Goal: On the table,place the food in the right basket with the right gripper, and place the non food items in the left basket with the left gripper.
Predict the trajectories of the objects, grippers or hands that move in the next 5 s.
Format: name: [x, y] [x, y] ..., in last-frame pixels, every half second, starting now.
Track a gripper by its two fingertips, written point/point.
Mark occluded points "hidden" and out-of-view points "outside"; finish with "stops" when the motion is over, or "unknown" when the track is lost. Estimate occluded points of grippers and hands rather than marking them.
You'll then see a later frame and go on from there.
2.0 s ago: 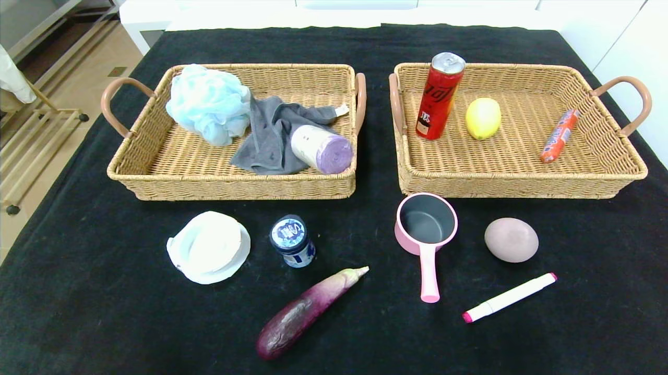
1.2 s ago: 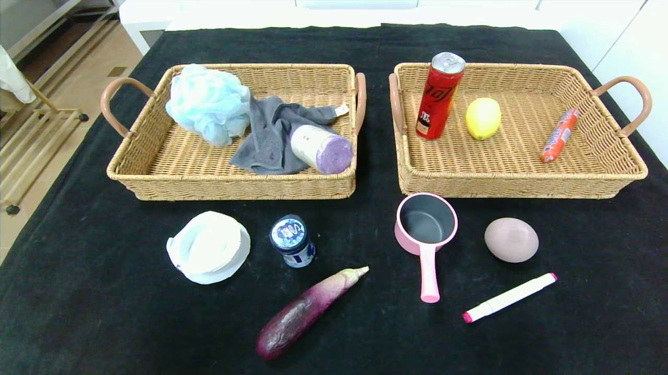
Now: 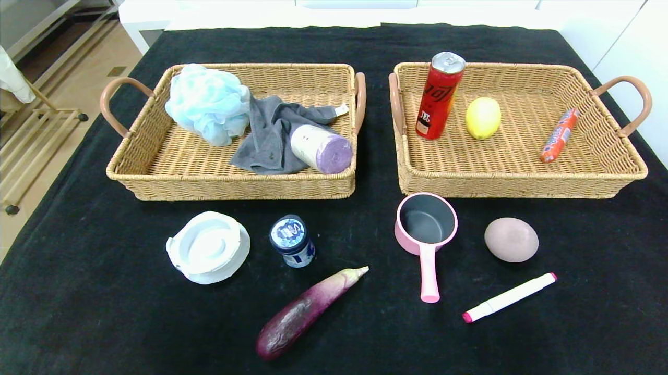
left gripper: outside [32, 195]/[6, 157] [156, 209]/[93, 168] [175, 217]/[112, 175] [194, 225]/[132, 182] [210, 232]/[149, 188] [216, 236]/[156, 191] stops
right gripper: outside outside [598, 200]/[659, 187] [563, 210]/[619, 197] [528, 220]/[580, 206] [498, 230]/[546, 215] [488, 241]/[531, 222] [478, 241]/[527, 220] [481, 240]/[521, 221] [488, 237]/[521, 221] [495, 234]/[524, 220]

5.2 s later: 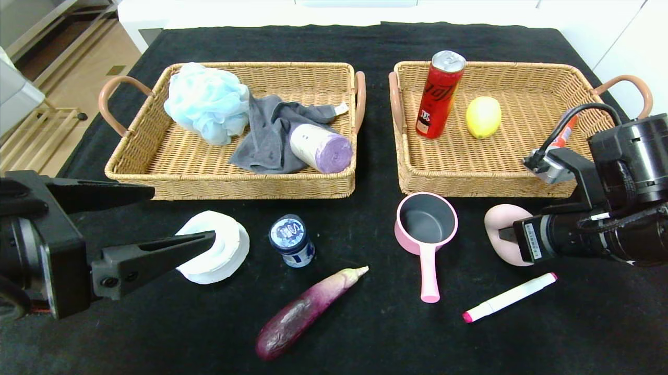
pink peach: [512, 235] [531, 196] [549, 156] [566, 121] [565, 110] [556, 112] [550, 114] [544, 115] [535, 120] [526, 126] [517, 131]
right gripper: [498, 233]/[525, 220] [514, 195]/[539, 182] [530, 156]/[554, 145] [545, 120]/[567, 111] [547, 109]/[568, 101] [539, 111]/[560, 104] [535, 113]/[556, 105] [524, 113]/[560, 102] [523, 112]/[564, 101] stops

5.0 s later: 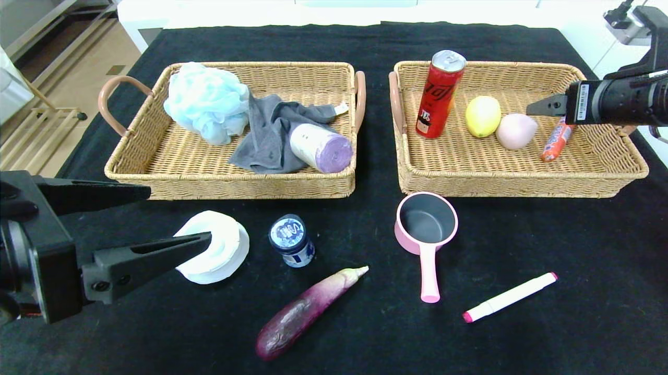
left gripper: [211, 237]/[150, 192] [211, 237]/[150, 192] [210, 237]/[150, 191] [208, 238]/[147, 191] [210, 239]/[149, 192] [212, 240]/[152, 194] [213, 240]/[152, 194] [206, 232]/[145, 187] [199, 226]/[137, 181] [194, 223]/[133, 178] [192, 224]/[132, 178]
right gripper: [526, 109]/[569, 100] [540, 121]/[587, 110] [539, 139]/[594, 127] [533, 166]/[589, 148] [528, 191]/[577, 164] [524, 217]/[565, 181] [508, 240]/[543, 195] [421, 248]/[462, 198] [340, 257]/[386, 203] [304, 272]/[352, 218] [284, 279]/[332, 230]

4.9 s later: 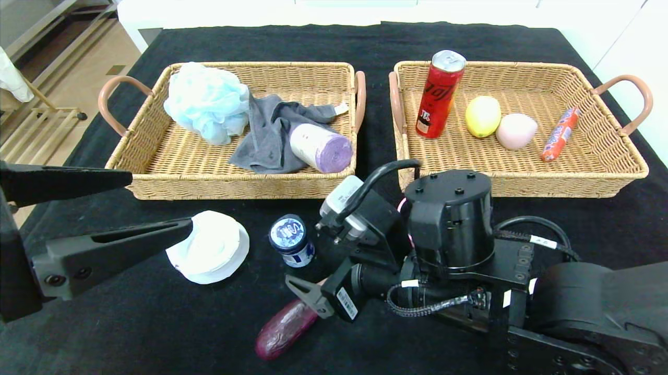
blue gum bottle: [292, 242] [292, 242] [292, 242] [292, 242] [290, 242] [289, 240] [297, 204] [326, 157] [380, 106] [457, 74] [518, 61]
left gripper: [192, 224]/[133, 178] [190, 222]/[131, 177] [188, 221]/[129, 175] [187, 220]/[127, 174] [187, 220]/[127, 174] [187, 217]/[127, 172] [189, 183]/[125, 146] [195, 191]/[132, 154] [196, 194]/[134, 157] [198, 199]/[135, 159] [200, 201]/[138, 162]
right gripper: [285, 279]/[333, 230] [275, 276]/[323, 229] [264, 272]/[313, 229] [257, 269]/[304, 229] [262, 262]/[300, 231] [266, 254]/[297, 231] [270, 217]/[306, 196] [298, 169]/[336, 151] [351, 115]/[387, 101] [427, 80]/[461, 69] [488, 64]/[521, 57]

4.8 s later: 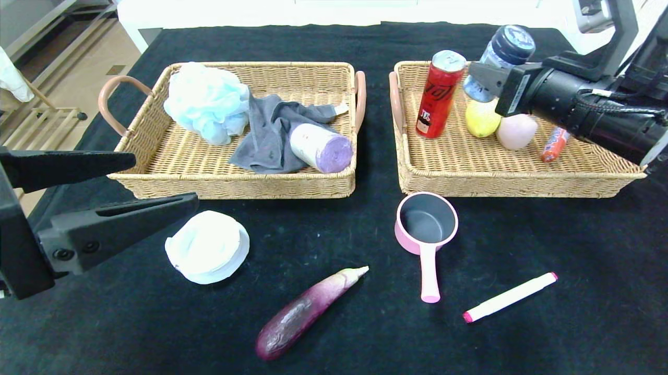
blue gum bottle: [499, 64] [548, 57] [558, 67] [565, 78] [572, 86] [576, 118] [579, 145] stops
left gripper: [198, 200]/[137, 160] [201, 203]/[140, 163] [204, 206]/[142, 166] [207, 210]/[145, 170] stops
right gripper: [469, 68]/[502, 59] [518, 59]/[549, 53] [529, 69]/[559, 63] [538, 80]/[567, 74] [545, 88]/[574, 82] [540, 89]/[577, 82] [540, 92]/[584, 85] [557, 103]/[600, 94] [569, 126]/[616, 114] [561, 165]/[613, 149] [539, 205]/[595, 192]

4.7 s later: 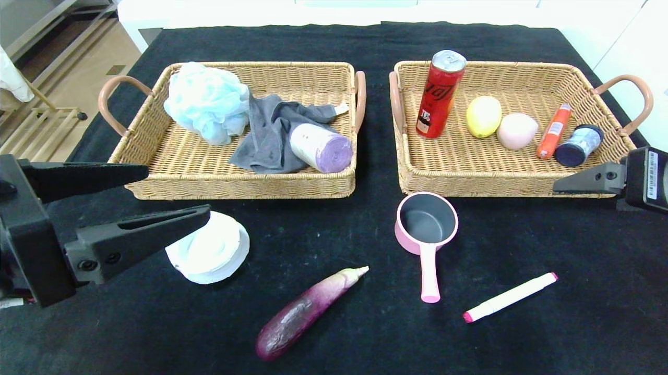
white marker with pink ends: [510, 298] [510, 298] [510, 298] [510, 298] [510, 298] [510, 298] [510, 298] [515, 306] [517, 310] [517, 307] [513, 298]
right gripper: [553, 185]/[605, 168] [527, 223]/[586, 214] [503, 258]/[567, 258] [488, 280]/[556, 284] [484, 283]/[551, 289] [479, 283]/[545, 290] [484, 287]/[538, 292] [501, 291]/[527, 294] [507, 293]/[522, 294] [506, 292]/[523, 291] [498, 283]/[518, 280]

